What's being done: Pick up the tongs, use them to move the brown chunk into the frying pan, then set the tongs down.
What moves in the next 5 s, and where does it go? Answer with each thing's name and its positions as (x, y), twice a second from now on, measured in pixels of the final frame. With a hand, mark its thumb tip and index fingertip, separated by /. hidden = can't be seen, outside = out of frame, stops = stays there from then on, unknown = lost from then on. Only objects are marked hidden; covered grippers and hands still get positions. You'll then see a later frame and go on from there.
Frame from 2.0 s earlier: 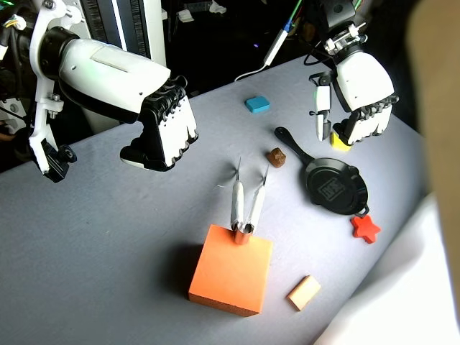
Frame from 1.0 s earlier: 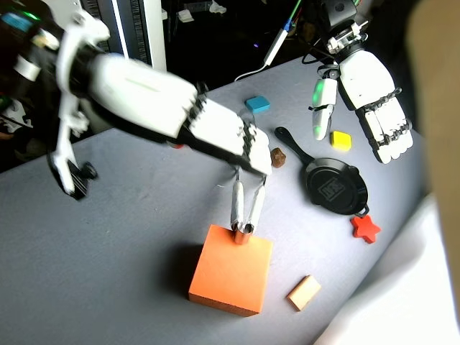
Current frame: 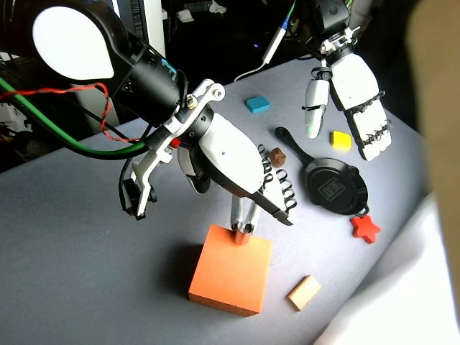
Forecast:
white-handled metal tongs: (247, 200) (247, 200) (247, 200) (247, 200) (248, 199) (248, 199) (259, 186) (257, 160) (253, 149) (255, 147) (257, 149)
left robot hand: (201, 190)/(287, 197) (219, 199)/(296, 206) (221, 206)/(294, 212) (225, 212)/(296, 216) (227, 212)/(290, 214) (229, 213)/(273, 210) (237, 206)/(279, 198) (234, 180)/(275, 173) (235, 155)/(271, 165) (240, 147)/(271, 163) (244, 149)/(272, 164)
right robot hand: (311, 137)/(367, 159) (309, 135)/(364, 157) (300, 135)/(354, 160) (305, 135)/(360, 157) (304, 136)/(358, 157) (305, 135)/(360, 156) (306, 135)/(360, 156) (308, 136)/(362, 156) (322, 135)/(375, 154) (328, 135)/(380, 155) (333, 134)/(387, 154)

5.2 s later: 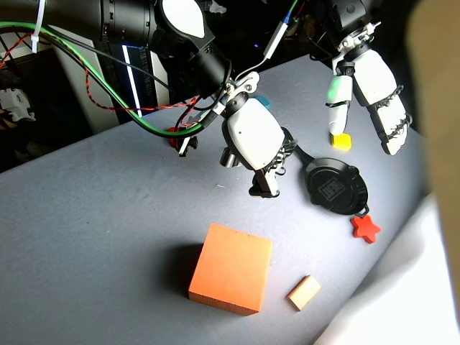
white-handled metal tongs: (258, 150) (259, 151) (260, 153) (261, 154) (262, 156) (263, 158) (260, 165) (256, 168) (254, 168) (243, 159) (245, 152)
brown chunk: hidden hidden hidden hidden hidden hidden hidden hidden hidden (270, 152) (281, 151)
left robot hand: (246, 149)/(272, 165) (247, 151)/(274, 167) (248, 153)/(276, 168) (249, 155)/(277, 169) (250, 157)/(278, 170) (251, 158)/(278, 171) (248, 166)/(275, 177) (244, 169)/(268, 179) (242, 169)/(260, 178) (228, 162)/(241, 171) (227, 156)/(239, 167)
right robot hand: (336, 134)/(390, 154) (337, 134)/(394, 155) (339, 134)/(397, 155) (341, 134)/(400, 156) (341, 134)/(401, 157) (341, 135)/(401, 158) stops

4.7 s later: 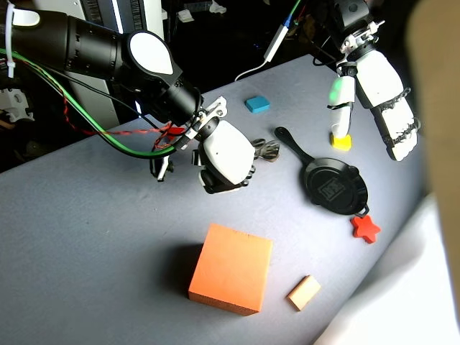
white-handled metal tongs: (236, 154) (251, 151) (306, 180) (304, 181) (301, 179) (299, 178) (296, 176) (271, 160) (250, 150) (243, 166) (236, 181)
brown chunk: (270, 152) (289, 150) (346, 180) (336, 179) (332, 182) (328, 186) stops
left robot hand: (219, 158)/(231, 167) (231, 155)/(244, 167) (282, 182)/(298, 197) (283, 184)/(297, 198) (281, 182)/(297, 197) (279, 179)/(296, 197) (277, 177)/(296, 197) (251, 160)/(271, 181) (229, 151)/(251, 170) (224, 167)/(256, 181) (218, 183)/(261, 192)
right robot hand: (339, 137)/(397, 160) (338, 137)/(398, 160) (336, 137)/(395, 160) (336, 138)/(394, 161) (336, 138)/(393, 161) (336, 138)/(393, 161) (336, 138)/(392, 162) (336, 138)/(393, 161) (332, 138)/(390, 161) (316, 137)/(372, 163) (300, 137)/(355, 165)

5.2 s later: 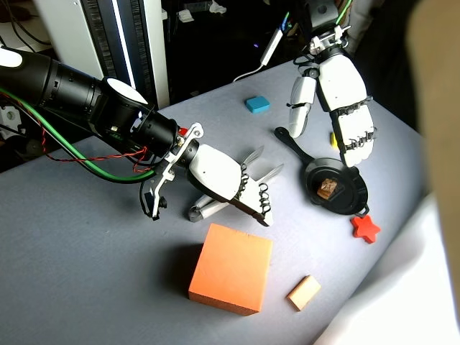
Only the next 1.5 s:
left robot hand: (216, 189)/(263, 196) (203, 177)/(256, 185) (169, 147)/(214, 156) (139, 134)/(172, 147)
right robot hand: (294, 137)/(348, 166) (284, 138)/(332, 167) (280, 137)/(312, 154) (282, 136)/(302, 137)

